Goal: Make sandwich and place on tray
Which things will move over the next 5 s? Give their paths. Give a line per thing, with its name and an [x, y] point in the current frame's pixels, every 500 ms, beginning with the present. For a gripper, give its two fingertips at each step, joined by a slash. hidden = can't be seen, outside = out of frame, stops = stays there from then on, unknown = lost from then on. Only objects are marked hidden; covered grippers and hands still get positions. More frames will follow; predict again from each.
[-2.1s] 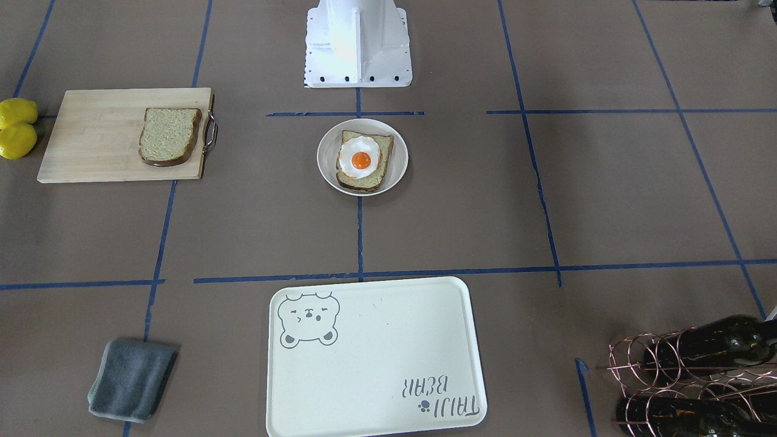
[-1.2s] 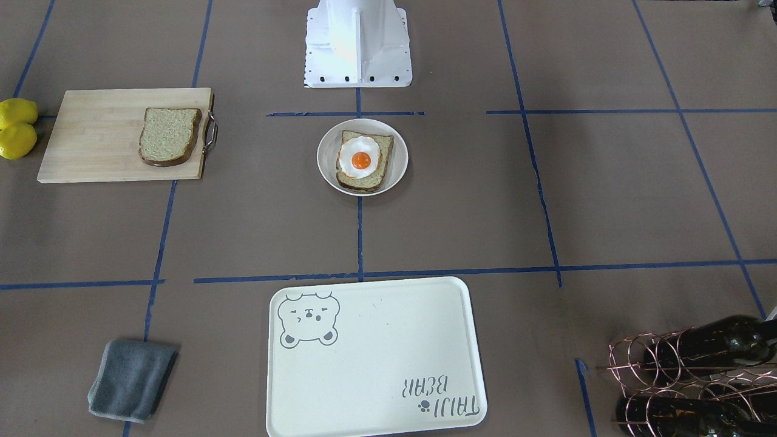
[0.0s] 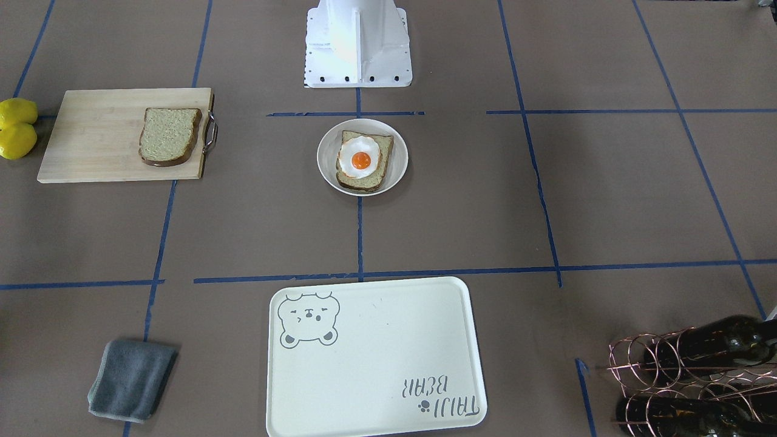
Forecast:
plain bread slice: [170, 136] [170, 136] [170, 136] [170, 136] [170, 136] [171, 136] [171, 136] [178, 131] [186, 126] [201, 115] [267, 116]
robot's right gripper: outside outside [98, 156]/[56, 168] [150, 140]/[113, 148] [151, 135]/[122, 142] [159, 134]/[131, 141] [160, 135]/[139, 140] [151, 137]/[151, 137] [160, 124]/[160, 124] [184, 105]/[184, 105] [248, 102]/[247, 102]

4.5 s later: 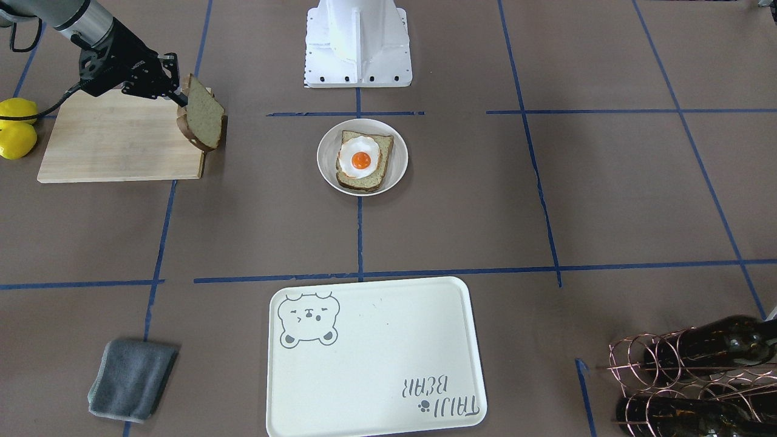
plain bread slice: [202, 114] [271, 117] [341, 119] [375, 126] [378, 138] [376, 144] stops
robot's right gripper: [188, 104]/[187, 104] [253, 102]/[253, 102] [342, 105]/[341, 105] [357, 118]/[357, 119] [360, 130]/[360, 130] [359, 140]/[359, 141] [347, 147]/[347, 147] [348, 144]/[346, 145] [355, 135]/[327, 143] [324, 148]/[280, 157] [235, 176]/[187, 190]

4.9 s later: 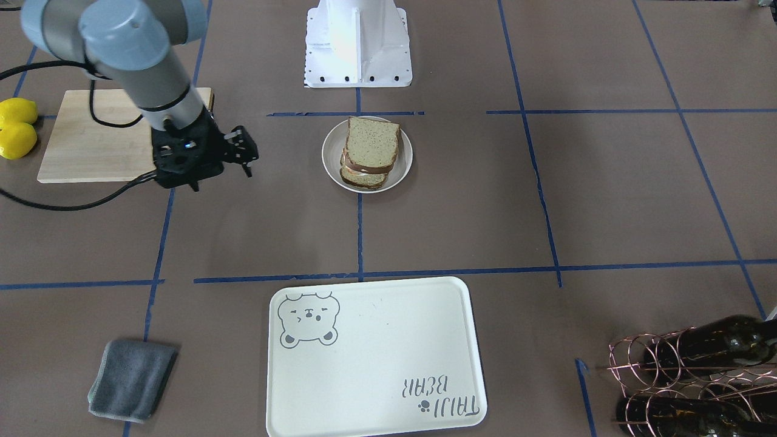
robot's left gripper: outside outside outside [698, 187]/[652, 169] [547, 182]/[505, 168] [470, 173]/[433, 164] [445, 163]/[412, 158] [427, 155]/[405, 153] [418, 157]/[402, 155] [412, 157]/[401, 156] [406, 156]/[401, 156]
robot's right gripper: [249, 173]/[201, 186] [78, 181]/[23, 200] outside outside outside outside outside outside stops

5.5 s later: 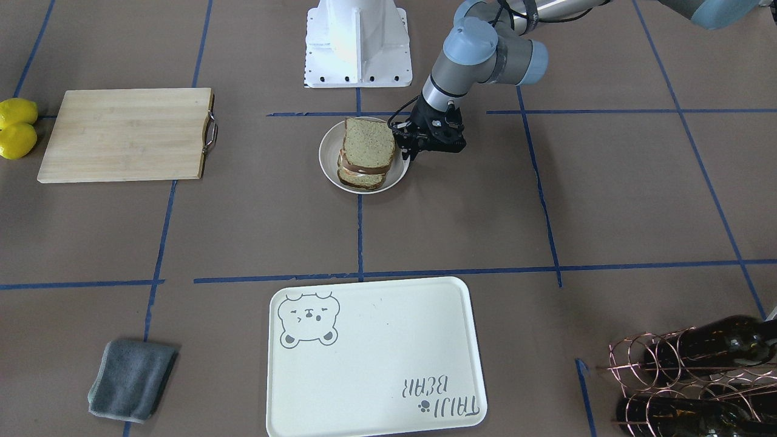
plain bread slice: [368, 144] [366, 144] [364, 143] [367, 154] [374, 174] [366, 214] [355, 257] [359, 287] [370, 311] [380, 335] [380, 338]
white round plate: [364, 155] [362, 155] [360, 154] [362, 165] [368, 186] [361, 225] [351, 266] [356, 295] [366, 319] [377, 343] [377, 346]
bread slice with egg topping: [364, 159] [362, 159] [360, 159] [363, 171] [370, 193] [362, 232] [353, 274] [357, 303] [367, 326] [378, 349] [378, 352]
robot's left gripper: [408, 158]/[403, 158] [405, 158]/[404, 157] [402, 153]/[400, 152] [407, 160]/[406, 159] [419, 186]/[417, 185] [415, 223]/[413, 222] [408, 261]/[405, 261] [406, 300]/[404, 300] [425, 328]/[423, 328] [430, 333]/[429, 333] [433, 336]/[418, 337]

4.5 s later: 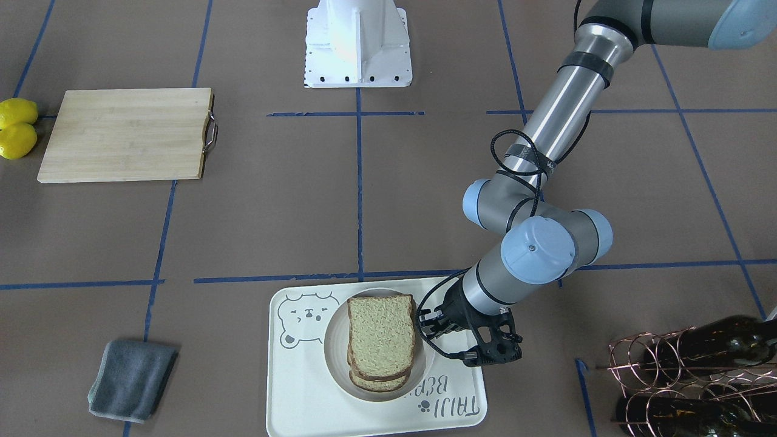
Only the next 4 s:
robot's left gripper: [431, 333]/[428, 333] [433, 336]/[417, 337] [452, 339]/[407, 338] [489, 302]/[440, 292] [578, 240]/[529, 223] [728, 219]/[674, 205] outside/[753, 174] outside outside

